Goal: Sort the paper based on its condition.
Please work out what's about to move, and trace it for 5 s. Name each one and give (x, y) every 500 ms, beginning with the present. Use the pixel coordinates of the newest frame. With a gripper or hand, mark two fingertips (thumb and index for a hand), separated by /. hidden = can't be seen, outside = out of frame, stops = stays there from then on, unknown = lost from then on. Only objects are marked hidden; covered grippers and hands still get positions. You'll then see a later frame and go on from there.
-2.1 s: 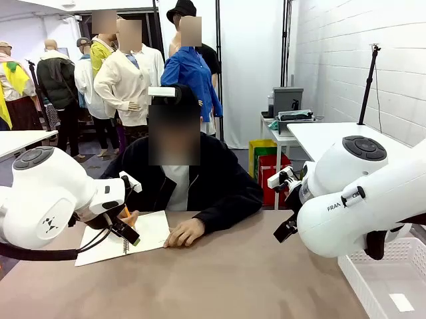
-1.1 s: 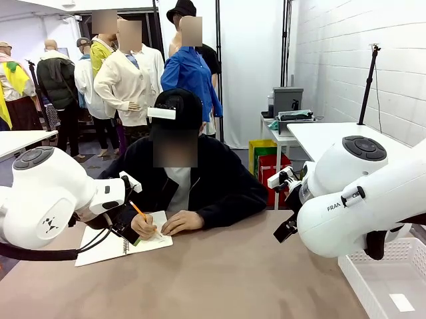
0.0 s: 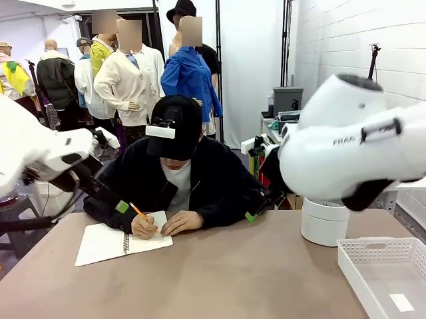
robot's left gripper: (130, 211)/(111, 199) (105, 186)/(92, 174) (85, 159)/(68, 149) (72, 147)/(52, 137) stops
robot's right gripper: (274, 206)/(249, 219) (274, 165)/(249, 177) (291, 129)/(264, 139) (296, 115)/(268, 125) (296, 116)/(268, 125) (296, 116)/(268, 125) (297, 111)/(269, 121) stops

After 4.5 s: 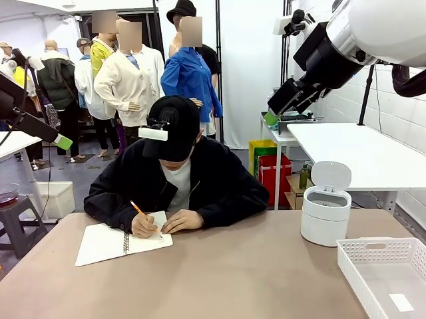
orange pencil: (146, 219) (145, 219) (145, 219) (143, 219) (143, 219) (142, 220) (125, 212) (125, 211) (138, 218) stops
hand on the left: (157, 227)/(154, 232) (156, 227)/(153, 232) (155, 228)/(153, 232) (155, 228)/(152, 233) (154, 228)/(151, 233) (152, 228)/(149, 233) (134, 219)/(132, 226) (136, 220)/(132, 226) (148, 227)/(145, 232) stops

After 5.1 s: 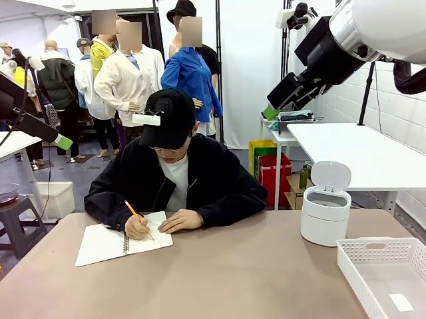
white spiral notebook: (124, 238) (127, 240) (130, 242) stops
orange pencil: (139, 220) (131, 227) (122, 233) (116, 239) stops
white piece of paper: (148, 233) (150, 235) (153, 238) (155, 240) (156, 238) (156, 236) (158, 228) (160, 221) (162, 219) (178, 222) (167, 212)
hand on the left: (149, 229)/(146, 235) (141, 233)/(137, 242) (132, 236)/(127, 249) (126, 240)/(120, 255) (127, 241)/(122, 256) (129, 243)/(124, 256) (129, 243)/(124, 256) (129, 243)/(124, 257) (129, 243)/(124, 257) (129, 243)/(124, 256) (132, 225)/(136, 234)
hand on the right: (165, 222)/(158, 229) (156, 231)/(154, 240) (147, 241)/(149, 252) (141, 247)/(147, 261) (151, 237)/(156, 255) (162, 228)/(165, 248) (166, 227)/(171, 234) (169, 227)/(176, 222) (171, 225)/(178, 220) (190, 223)/(186, 228) (176, 211)/(171, 211)

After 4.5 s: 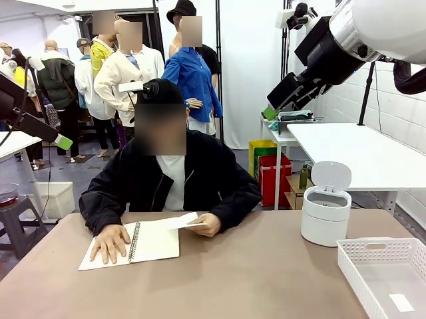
orange pencil: (116, 238) (116, 238) (116, 238) (116, 238) (116, 238) (116, 238) (116, 238) (116, 238) (116, 238) (116, 238) (116, 228)
white piece of paper: (178, 222) (167, 212) (155, 203) (149, 194) (169, 195) (201, 215) (232, 235) (257, 252) stops
hand on the left: (129, 243)/(124, 256) (132, 225)/(136, 234) (136, 208)/(148, 212) (141, 191)/(159, 193) (150, 181)/(167, 191) (149, 188)/(165, 198) (148, 194)/(163, 205) (148, 199)/(162, 212) (148, 200)/(161, 214) (149, 201)/(161, 215) (146, 199)/(154, 210)
hand on the right: (190, 223)/(186, 228) (176, 211)/(171, 211) (162, 200)/(155, 194) (152, 189)/(144, 183) (164, 186)/(159, 194) (192, 207)/(192, 217) (220, 229)/(226, 239) (237, 242)/(249, 252) (203, 228)/(214, 233) (175, 223)/(178, 229) (173, 223)/(175, 231)

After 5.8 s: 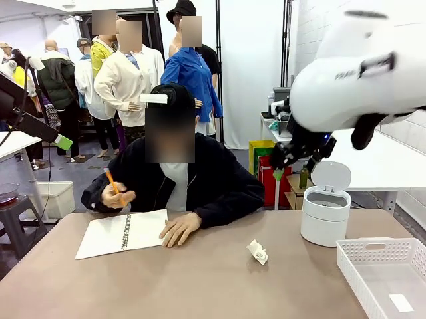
orange pencil: (115, 189) (143, 219) (144, 219) (145, 220) (146, 220) (146, 220) (146, 220) (145, 220) stops
white piece of paper: (258, 253) (258, 253) (258, 253) (258, 253) (258, 253) (258, 253) (258, 253) (258, 253) (258, 251) (258, 244) (266, 217)
hand on the left: (133, 195)/(126, 201) (153, 228)/(151, 234) (154, 226)/(152, 232) (155, 227)/(153, 233) (156, 227)/(154, 232) (156, 227)/(154, 232) (156, 227)/(154, 232) (155, 228)/(152, 233) stops
robot's right gripper: (308, 175)/(277, 181) (295, 213)/(264, 219) (284, 238)/(253, 245) (279, 238)/(250, 244) (279, 241)/(249, 245) (275, 249)/(246, 252) (273, 254)/(244, 257) (272, 254)/(244, 257) (268, 257)/(248, 259) (260, 252)/(253, 253) (265, 222)/(263, 222)

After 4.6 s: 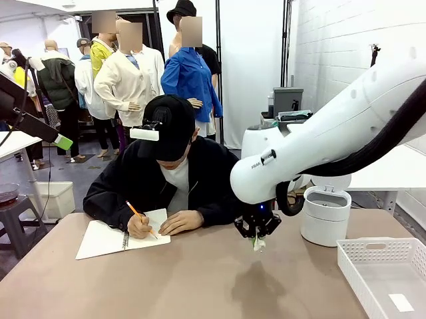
white piece of paper: (258, 242) (274, 210) (313, 184) (331, 181) (334, 186) (335, 186) (335, 186) (339, 188) (340, 188) (340, 187) (340, 183)
robot's right gripper: (258, 248)/(254, 248) (270, 214)/(268, 215) (315, 191)/(312, 190) (330, 187)/(328, 187) (332, 192)/(330, 193) (332, 191)/(329, 191) (331, 191)/(329, 192) (337, 195)/(335, 196) (337, 195)/(335, 196) (340, 193)/(331, 197) (344, 188)/(324, 198)

